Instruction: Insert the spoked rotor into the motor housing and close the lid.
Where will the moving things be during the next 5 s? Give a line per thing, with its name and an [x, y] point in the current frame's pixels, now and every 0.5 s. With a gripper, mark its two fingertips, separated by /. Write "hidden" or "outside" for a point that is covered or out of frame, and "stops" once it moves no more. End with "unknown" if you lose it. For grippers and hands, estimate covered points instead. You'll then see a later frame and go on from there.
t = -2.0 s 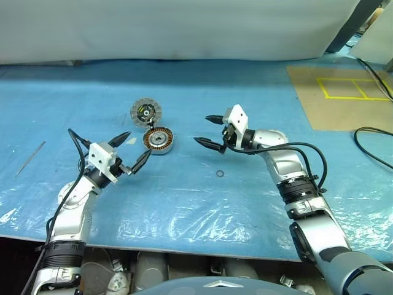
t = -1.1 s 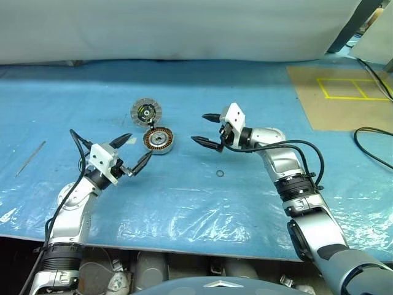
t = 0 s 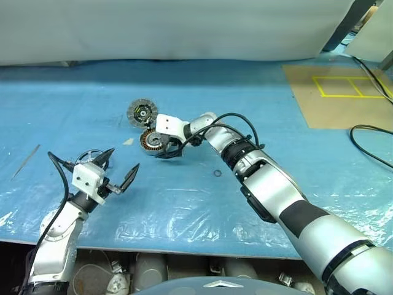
round motor housing with copper coils: [155, 142] [154, 142] [157, 149] [161, 159] [158, 168] stops
round silver motor lid: [142, 113] [142, 114] [144, 120] [144, 130] [139, 142] stops
small dark ring washer: [217, 173] [216, 173] [216, 173] [216, 173] hidden [216, 173] [216, 173] [216, 173] [216, 173] [216, 173] [195, 162]
left gripper: [115, 148]/[139, 163] [110, 150]/[136, 163] [113, 149]/[138, 164] [119, 153]/[142, 169] [125, 168]/[147, 186] [132, 165]/[153, 184] [134, 173]/[154, 192] [135, 178]/[156, 197] [136, 177]/[157, 196] [136, 177]/[156, 197] [134, 175]/[154, 193]
right gripper: [149, 128]/[155, 155] [149, 132]/[156, 157] [153, 138]/[159, 162] [157, 147]/[165, 170] [155, 157]/[163, 182] [146, 146]/[152, 178] [188, 156]/[186, 182] [215, 163]/[208, 186] [220, 163]/[213, 185] [216, 166]/[212, 181] [195, 158]/[193, 165]

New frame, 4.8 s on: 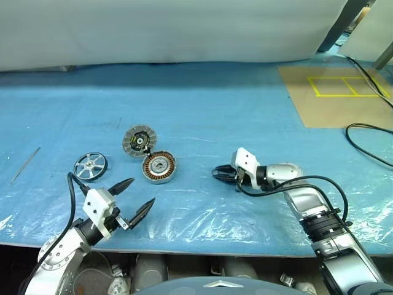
small dark ring washer: [216, 173] [164, 145] [159, 163] stops
left gripper: [134, 178]/[155, 198] [133, 169]/[154, 187] [129, 168]/[150, 184] [128, 167]/[150, 184] [127, 167]/[150, 184] [128, 166]/[150, 183] [129, 168]/[150, 185] [124, 164]/[146, 180] [117, 159]/[140, 174] [95, 153]/[112, 168] [84, 147]/[95, 162]
right gripper: [215, 169]/[214, 176] [164, 141]/[163, 149] [160, 157]/[159, 164] [160, 158]/[158, 165] [159, 158]/[158, 165] [154, 150]/[152, 168] [153, 158]/[152, 164] [152, 156]/[151, 159] [151, 151]/[150, 154] [160, 152]/[160, 154] [163, 152]/[163, 155]

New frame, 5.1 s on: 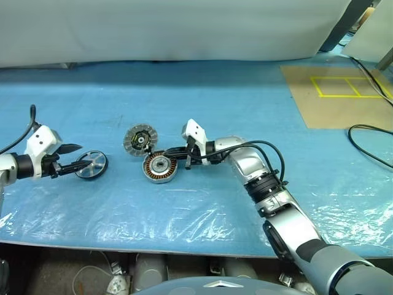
spoked rotor: [91, 165] [91, 165] [93, 167] [109, 170] [134, 164] [154, 160] [154, 163] [163, 162] [166, 162] [160, 165] [160, 165]
left gripper: [82, 147]/[92, 162] [85, 153]/[93, 166] [90, 159]/[98, 171] [104, 165]/[107, 172] [130, 160]/[133, 166] [149, 158]/[154, 163] [149, 160]/[154, 166] [149, 152]/[161, 166] [158, 150]/[163, 155] [165, 156]/[167, 158] [163, 156]/[164, 159]
right gripper: [163, 152]/[163, 155] [166, 152]/[166, 155] [168, 150]/[168, 152] [174, 144]/[174, 146] [185, 150]/[185, 152] [196, 155]/[196, 157] [195, 154]/[195, 157] [194, 154]/[194, 156] [192, 153]/[192, 155] stops

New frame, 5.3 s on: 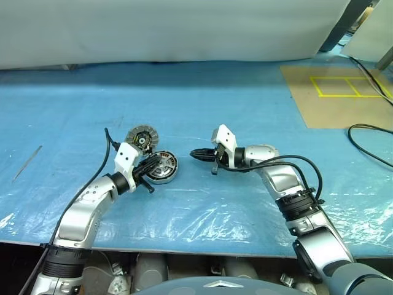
round silver motor lid: [142, 140] [141, 140] [140, 141] [139, 141] [139, 141] [145, 141] [152, 142] [161, 154] [160, 159] [159, 164] [158, 167]
left gripper: [160, 155]/[161, 159] [146, 162]/[148, 165] [135, 167]/[137, 169] [131, 167]/[133, 169] [119, 162]/[121, 164] [131, 151]/[133, 153] [150, 139]/[151, 142] [163, 141]/[164, 143] [152, 155]/[153, 158] [140, 170]/[142, 172] [134, 178]/[136, 180]
right gripper: [190, 153]/[190, 155] [170, 157]/[170, 159] [153, 162]/[153, 165] [146, 159]/[146, 162] [149, 157]/[149, 159] [163, 153]/[163, 156] [179, 147]/[179, 150] [190, 143]/[190, 147] [175, 145]/[173, 158] [161, 148]/[157, 168] [153, 151]/[149, 175]

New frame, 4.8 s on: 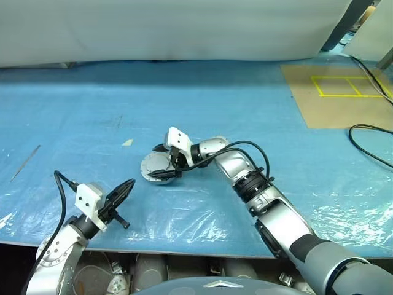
round motor housing with copper coils: [159, 169] [158, 169] [159, 168] [160, 166] [162, 165] [161, 168] [159, 170] [161, 167] [162, 167] [161, 167] [165, 159]
round silver motor lid: [158, 167] [157, 167] [158, 166] [160, 163] [162, 162] [161, 165] [159, 167] [161, 165] [162, 165] [161, 165] [165, 156]
left gripper: [133, 179]/[135, 181] [135, 176]/[137, 179] [136, 178]/[138, 179] [138, 176]/[140, 178] [138, 175]/[140, 177] [141, 173]/[142, 176] [143, 172]/[144, 175] [145, 171]/[146, 173] [146, 170]/[148, 172] [149, 168]/[151, 170] [149, 168]/[151, 170]
right gripper: [152, 149]/[147, 175] [154, 153]/[151, 176] [154, 154]/[152, 175] [155, 151]/[153, 171] [157, 150]/[156, 171] [157, 153]/[155, 174] [155, 155]/[152, 176] [156, 153]/[154, 174] [157, 152]/[156, 173] [155, 154]/[155, 176] [160, 144]/[157, 164]

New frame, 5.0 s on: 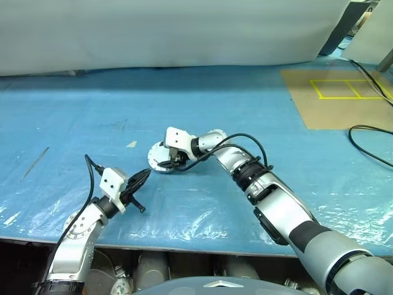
round motor housing with copper coils: [165, 159] [166, 163] [167, 167] [169, 171] [168, 171] [167, 171] [169, 171] [172, 172] [179, 171] [183, 164] [184, 161]
round silver motor lid: [165, 156] [166, 160] [167, 164] [169, 170] [168, 169] [167, 168] [169, 168] [172, 168] [179, 167] [183, 162] [184, 159]
left gripper: [149, 168]/[151, 170] [149, 169]/[151, 171] [149, 169]/[151, 171] [148, 169]/[150, 171] [152, 165]/[154, 167] [157, 160]/[158, 163] [165, 162]/[167, 165] [169, 161]/[171, 163] [168, 162]/[170, 165] [166, 171]/[167, 173] [165, 172]/[166, 175]
right gripper: [160, 144]/[157, 164] [161, 148]/[159, 168] [162, 152]/[161, 172] [164, 157]/[164, 178] [163, 157]/[161, 177] [162, 156]/[158, 176] [163, 156]/[160, 176] [167, 153]/[162, 177] [175, 150]/[170, 173] [179, 143]/[172, 165] [181, 139]/[174, 162]

